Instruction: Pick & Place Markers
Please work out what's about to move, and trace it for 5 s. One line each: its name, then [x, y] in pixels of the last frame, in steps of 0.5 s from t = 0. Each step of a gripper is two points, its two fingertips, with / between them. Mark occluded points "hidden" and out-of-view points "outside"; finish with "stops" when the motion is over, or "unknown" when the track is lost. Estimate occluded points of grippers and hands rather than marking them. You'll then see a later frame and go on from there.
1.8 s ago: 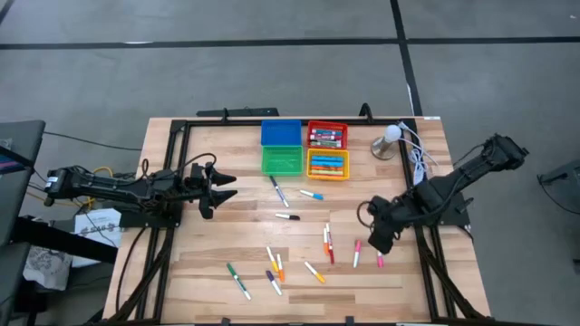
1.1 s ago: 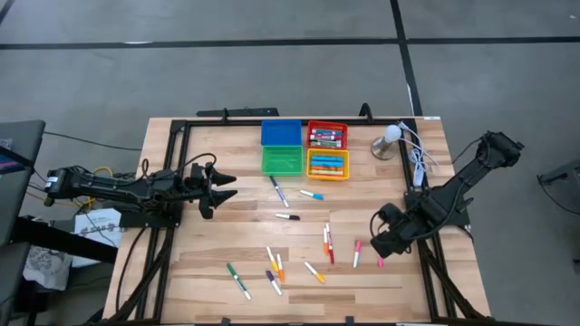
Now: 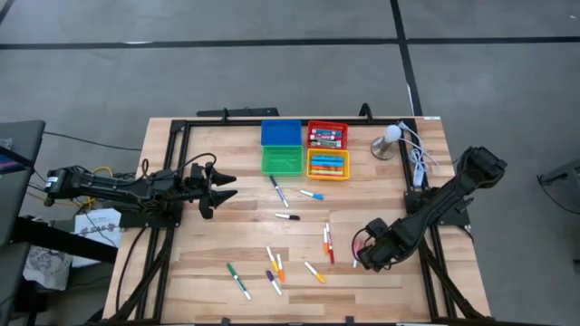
white marker with pink cap: hidden [379, 254] [379, 253] [380, 247] [367, 228] [339, 209] [308, 197] [278, 184] [262, 184] stops
robot's left gripper: [238, 179]/[238, 192] [238, 179]/[238, 192] [238, 179]/[238, 192] [238, 179]/[237, 191] [238, 178]/[237, 191] [238, 179]/[236, 188] [242, 183]/[239, 190] [256, 182]/[255, 190] [258, 181]/[258, 189] [258, 181]/[258, 189] [265, 181]/[266, 189]
robot's right gripper: [375, 256]/[387, 249] [374, 253]/[384, 248] [377, 248]/[380, 246] [377, 244]/[378, 243] [367, 227]/[369, 226] [326, 201]/[327, 201] [300, 179]/[301, 178] [276, 180]/[276, 179] [258, 182]/[259, 182] stops

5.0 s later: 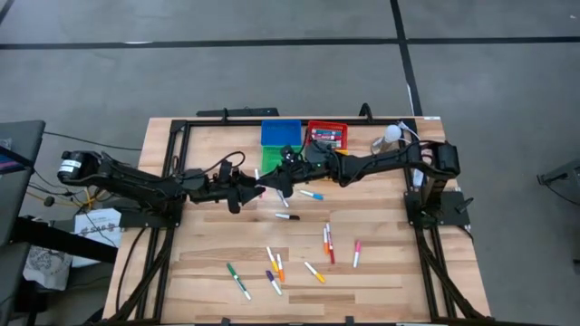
white marker with pink cap: [258, 183] [258, 183] [258, 183] [259, 184] [261, 181] [266, 172] [270, 162] [280, 144] [281, 131] stops
robot's left gripper: [265, 181]/[266, 189] [265, 183]/[266, 189] [266, 186]/[265, 188] [266, 188]/[266, 189] [266, 189]/[266, 190] [266, 184]/[266, 186] [273, 164]/[273, 166] [285, 147]/[286, 149] [283, 130]/[284, 132] [284, 134]/[285, 135] [280, 134]/[281, 136]
robot's right gripper: [256, 181]/[256, 181] [256, 183]/[256, 182] [256, 183]/[257, 182] [259, 187]/[259, 185] [266, 182]/[265, 178] [298, 167]/[298, 163] [330, 167]/[331, 162] [347, 169]/[348, 163] stops

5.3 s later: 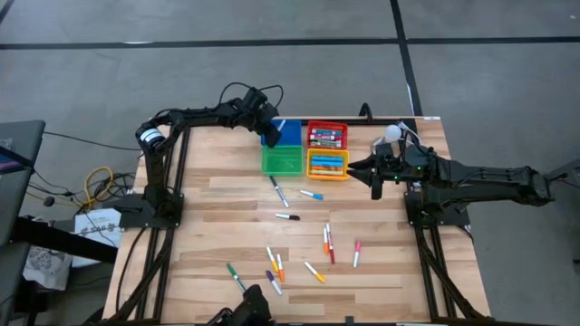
white marker with pink cap: [278, 129] [276, 133] [280, 137] [284, 141] stops
robot's left gripper: [279, 133]/[280, 134] [277, 137]/[278, 139] [277, 135]/[279, 138] [276, 124]/[281, 130] [283, 131]/[285, 141] [275, 173]/[274, 183] [271, 189]/[271, 198] stops
robot's right gripper: [347, 171]/[348, 166] [347, 171]/[348, 166] [347, 170]/[348, 165] [347, 170]/[348, 165] [347, 170]/[348, 166] [344, 183]/[343, 178] [334, 209]/[334, 202] [362, 234]/[365, 228] [364, 248]/[371, 245] [354, 256]/[367, 253] [351, 257]/[362, 254]

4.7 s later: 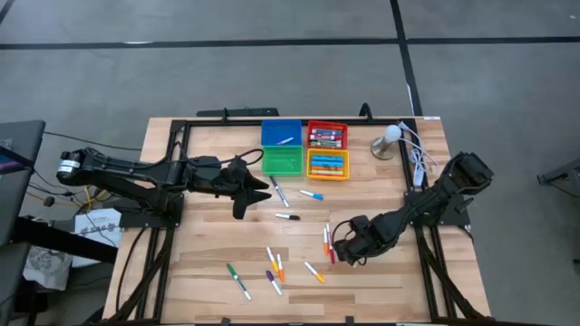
white marker with pink cap: [356, 254] [356, 254] hidden hidden hidden [352, 243] [319, 215] [300, 186] [295, 187] stops
robot's left gripper: [270, 187]/[271, 195] [270, 187]/[271, 195] [270, 187]/[271, 195] [270, 187]/[271, 195] [270, 187]/[271, 195] [270, 187]/[271, 195] [275, 192]/[274, 201] [282, 195]/[280, 205] [293, 193]/[291, 202] stops
robot's right gripper: [352, 253]/[365, 250] [351, 256]/[362, 254] [354, 263]/[364, 261] [355, 260]/[360, 259] [359, 261]/[360, 260] [350, 250]/[351, 250] [320, 220]/[321, 219] [301, 194]/[301, 193] [295, 195]/[295, 194] stops

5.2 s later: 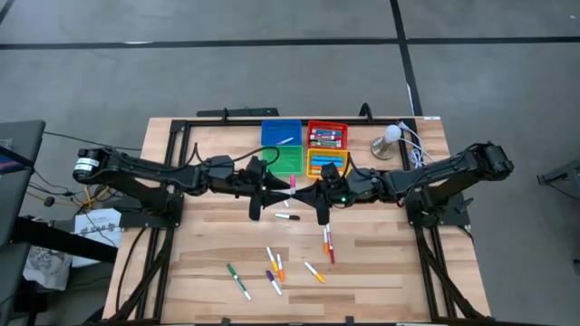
white marker with pink cap: [293, 187] [293, 187] [293, 187] [293, 187] [293, 187] [292, 185] [289, 170] [285, 135] [288, 125] [284, 129] [283, 132]
robot's left gripper: [292, 187]/[291, 196] [292, 184]/[291, 192] [296, 186]/[296, 194] [296, 185]/[295, 190] [296, 186]/[296, 188] [295, 187]/[295, 188] [292, 172]/[292, 174] [288, 136]/[289, 138] [291, 124]/[292, 126] [287, 129]/[287, 131] [285, 131]/[286, 133]
robot's right gripper: [293, 194]/[293, 194] [293, 194]/[293, 193] [292, 194]/[293, 193] [292, 194]/[293, 193] [292, 195]/[293, 193] [297, 208]/[298, 201] [309, 206]/[310, 197] [328, 178]/[332, 170] [347, 170]/[351, 164] [352, 166]/[357, 160] [353, 164]/[357, 159]

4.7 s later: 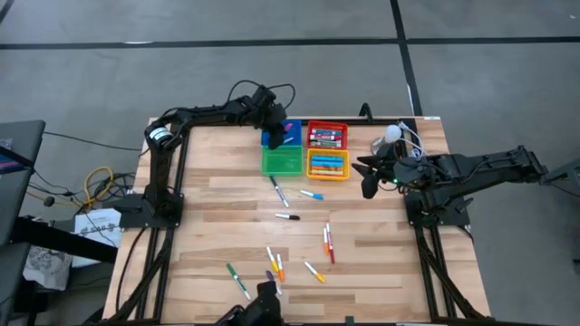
robot's left gripper: [286, 131]/[286, 133] [285, 130]/[285, 133] [285, 129]/[286, 134] [289, 117]/[291, 124] [279, 145]/[280, 152] [273, 191]/[274, 197] [278, 197]/[279, 203] [278, 196]/[279, 202] [278, 195]/[278, 201] [265, 190]/[265, 197] [256, 187]/[256, 193]
robot's right gripper: [353, 164]/[357, 159] [353, 164]/[357, 159] [353, 164]/[357, 159] [353, 164]/[357, 159] [352, 164]/[357, 159] [352, 164]/[356, 159] [336, 185]/[338, 178] [325, 203]/[327, 196] [316, 207]/[318, 195] [320, 206]/[321, 195] [318, 202]/[320, 191]

